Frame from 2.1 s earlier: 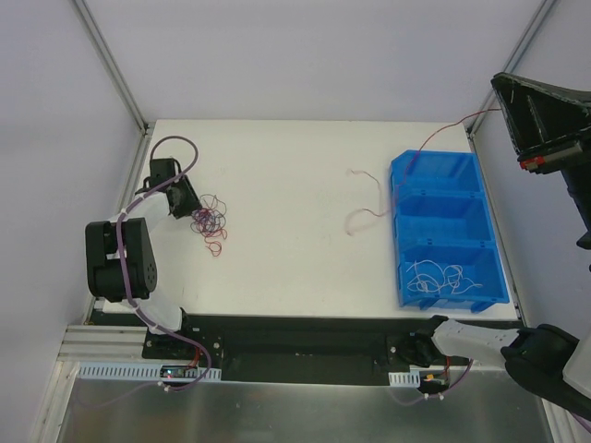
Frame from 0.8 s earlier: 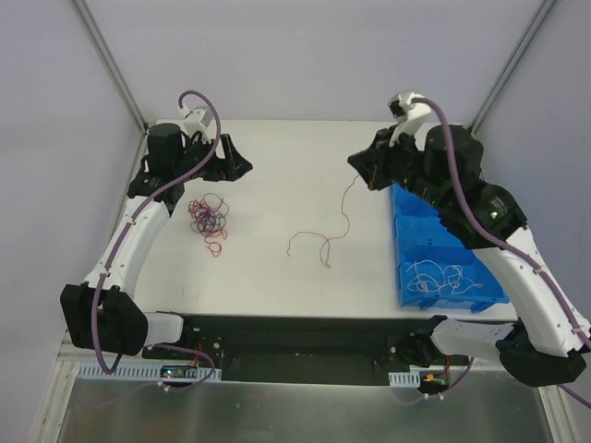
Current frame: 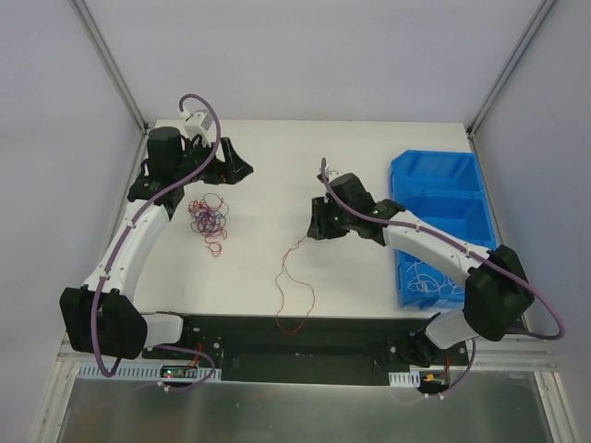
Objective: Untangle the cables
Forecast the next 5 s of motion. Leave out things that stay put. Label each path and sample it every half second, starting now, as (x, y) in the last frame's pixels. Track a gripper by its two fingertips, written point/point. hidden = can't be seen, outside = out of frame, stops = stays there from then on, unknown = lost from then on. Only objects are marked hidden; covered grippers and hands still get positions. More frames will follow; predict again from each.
red cable: (294, 284) (290, 278) (286, 279) (286, 279) (303, 279) (363, 239) (425, 217) (435, 209) (433, 225) (439, 226) (445, 224)
robot's right gripper: (309, 234)/(319, 232) (295, 264)/(321, 253) (264, 274)/(294, 266) (270, 271)/(297, 265) (285, 268)/(286, 268) (351, 218)/(351, 218) (444, 199)/(444, 199) (463, 156)/(463, 156) (443, 212)/(443, 212) (439, 225)/(439, 225) (435, 204)/(448, 220)

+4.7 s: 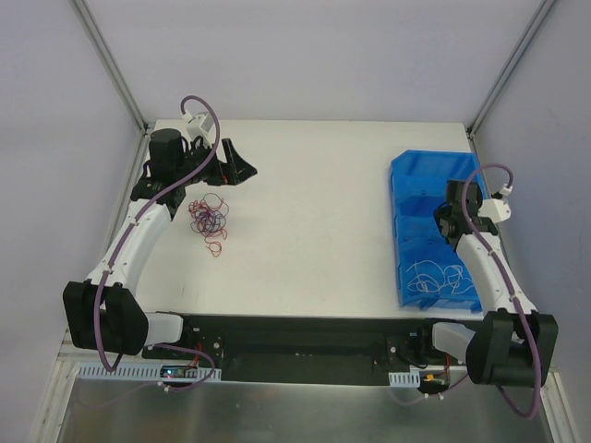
red cable: (207, 220) (207, 220) (207, 220) (207, 220) (225, 202) (269, 187) (293, 194) (286, 197) (286, 196) (286, 183) (279, 197)
black cable: (211, 217) (211, 217) (211, 217) (211, 217) (228, 209) (277, 210) (306, 222) (292, 224) (319, 233) (331, 230) (341, 231)
tangle of red and purple cables: (210, 222) (210, 222) (210, 222) (210, 222) (224, 213) (276, 212) (308, 224) (292, 224) (315, 236) (327, 233) (338, 236)
robot's left gripper: (235, 168)/(256, 169) (222, 166)/(244, 163) (176, 193)/(197, 174) (193, 210)/(201, 200) (209, 195)/(209, 194) (268, 170)/(268, 170) (281, 179)/(281, 180) (281, 190)/(281, 191) (265, 184)/(265, 185) (221, 138)/(222, 139) (238, 189)/(239, 189)
robot's right gripper: (443, 217)/(446, 222) (422, 200)/(440, 215) (374, 210)/(394, 218) (362, 215)/(382, 222) (347, 219)/(368, 225) (310, 221)/(331, 218) (286, 208)/(307, 200) (272, 208)/(289, 208) (311, 213)/(325, 216) (323, 224)/(345, 227) (320, 215)/(343, 211)

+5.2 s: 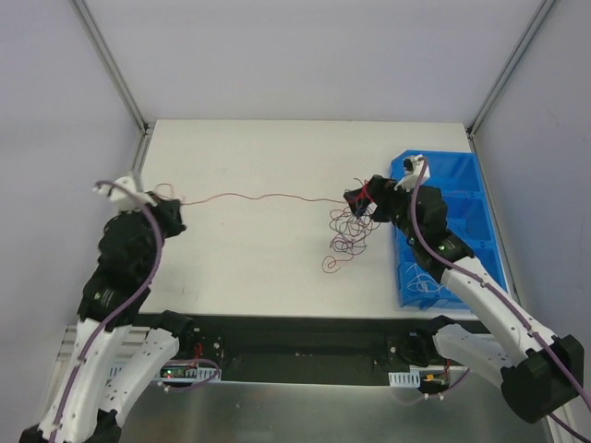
red cable: (271, 199) (284, 219) (295, 235) (292, 235) (292, 237) (293, 239) (271, 230) (262, 200) (273, 174) (292, 180) (291, 192)
black cable: (351, 228) (343, 247) (335, 261) (323, 253) (319, 245) (319, 247) (311, 247) (306, 244) stops
tangle of red and purple cables: (348, 234) (343, 254) (336, 268) (324, 258) (319, 249) (319, 250) (310, 248) (303, 243) stops
robot's left gripper: (178, 199)/(179, 199) (172, 176)/(174, 175) (229, 197)/(238, 199) (275, 174)/(287, 187) (293, 203)/(289, 218) (295, 214)/(292, 223) (282, 199)/(282, 199) (256, 175)/(257, 175) (250, 122)/(250, 123) (277, 138)/(278, 139) (281, 163)/(282, 164)
robot's right gripper: (345, 194)/(371, 197) (323, 236)/(347, 223) (313, 228)/(333, 213) (301, 210)/(319, 197) (301, 211)/(318, 199) (297, 218)/(315, 205) (326, 191)/(353, 189) (334, 219)/(364, 217) (303, 217)/(324, 204) (309, 205)/(330, 190) (293, 180)/(316, 152)

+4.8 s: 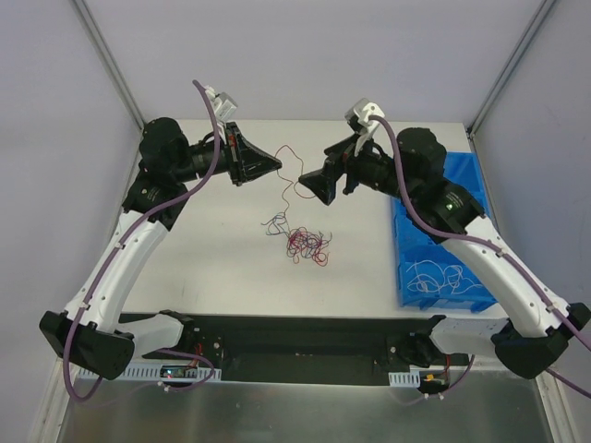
red cable: (292, 192) (288, 193) (284, 194) (286, 194) (288, 194) (285, 195) (289, 196) (328, 173) (409, 162) (430, 189) (426, 216)
robot's left gripper: (282, 161)/(282, 162) (279, 162)/(279, 163) (274, 157)/(275, 158) (273, 154)/(274, 155) (276, 155)/(277, 156) (277, 156)/(277, 156) (273, 151)/(276, 156) (222, 136)/(247, 143) (222, 149)/(246, 147) (226, 150)/(249, 149) (227, 151)/(250, 149)
robot's right gripper: (300, 177)/(325, 151) (282, 188)/(301, 158) (262, 188)/(281, 163) (285, 180)/(307, 155) (277, 169)/(292, 143) (255, 188)/(265, 173) (270, 175)/(270, 175) (330, 131)/(330, 131) (433, 112)/(433, 112) (475, 160)/(475, 160) (459, 217)/(460, 217)

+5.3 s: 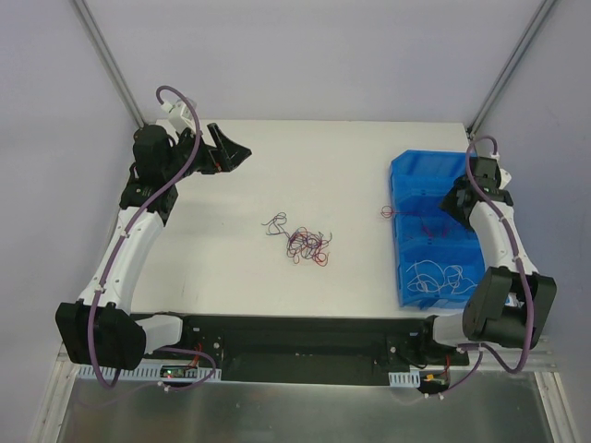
robot's right gripper: (447, 211)/(464, 223) (388, 196)/(415, 196) (371, 208)/(386, 199) (379, 214)/(389, 206) (385, 213)/(390, 208) (386, 215)/(390, 212) (402, 204)/(402, 204) (431, 215)/(442, 214) (398, 217)/(425, 213) (419, 194)/(443, 206) (330, 234)/(345, 232)

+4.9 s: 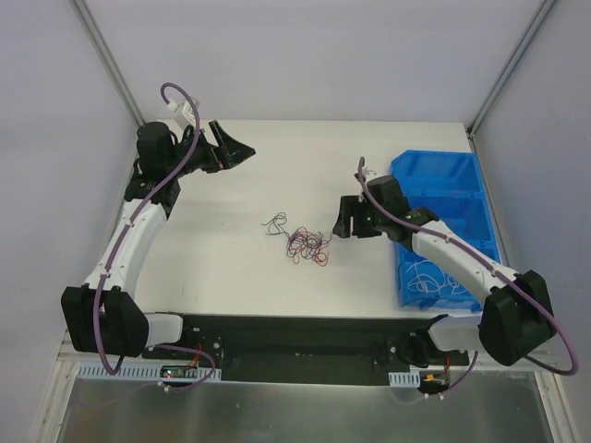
black cable: (306, 243) (306, 243) (307, 243) (326, 250) (329, 228) (335, 194) (332, 208) (328, 211) (323, 228) (312, 205) (308, 175)
tangle of red and purple cables: (301, 241) (301, 241) (302, 242) (324, 259) (326, 255) (311, 252) (299, 263) (301, 264) (301, 264) (296, 262) (295, 264)
robot's left gripper: (237, 152)/(254, 149) (241, 152)/(257, 148) (276, 147)/(292, 149) (301, 232)/(321, 238) (311, 244)/(331, 245) (274, 241)/(288, 233) (289, 205)/(297, 222) (336, 194)/(342, 214) (338, 200)/(338, 200) (329, 167)/(330, 168) (303, 123)/(304, 124)
robot's right gripper: (335, 229)/(354, 228) (318, 242)/(325, 241) (316, 237)/(316, 237) (330, 228)/(330, 228) (336, 198)/(336, 198) (350, 146)/(350, 146) (337, 163)/(337, 163) (330, 170)/(330, 170) (328, 190)/(344, 185) (302, 234)/(316, 222) (298, 236)/(312, 222)

